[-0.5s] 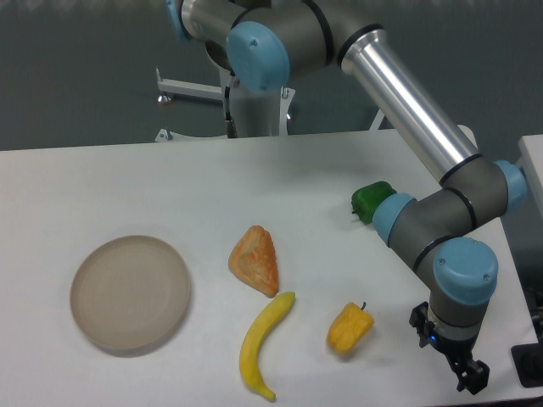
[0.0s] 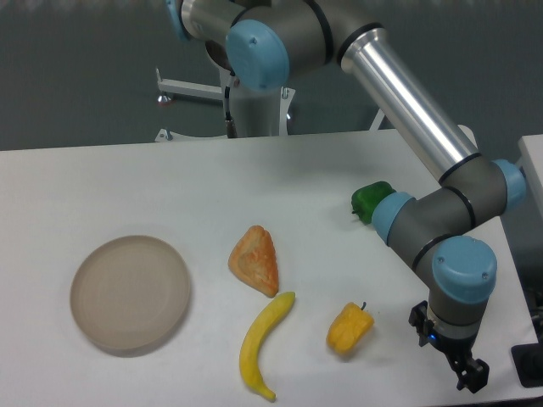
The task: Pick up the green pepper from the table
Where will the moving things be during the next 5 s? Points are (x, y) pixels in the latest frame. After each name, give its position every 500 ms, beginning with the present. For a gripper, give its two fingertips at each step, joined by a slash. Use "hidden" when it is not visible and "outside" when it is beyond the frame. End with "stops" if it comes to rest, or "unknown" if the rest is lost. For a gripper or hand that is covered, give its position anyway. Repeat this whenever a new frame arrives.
green bell pepper: (374, 202) (374, 202) (374, 202) (374, 202) (374, 202) (374, 202) (374, 202) (374, 203) (378, 210) (365, 225) (350, 237)
gripper: (463, 385)/(427, 345) (445, 352)/(411, 312) (440, 260)/(405, 227) (435, 212)/(404, 180) (417, 201)/(384, 173) (410, 206)/(379, 177) (394, 211)/(364, 182) (388, 210)/(367, 190) (391, 213)/(378, 201) (379, 230)/(366, 217) (365, 243)/(352, 230)

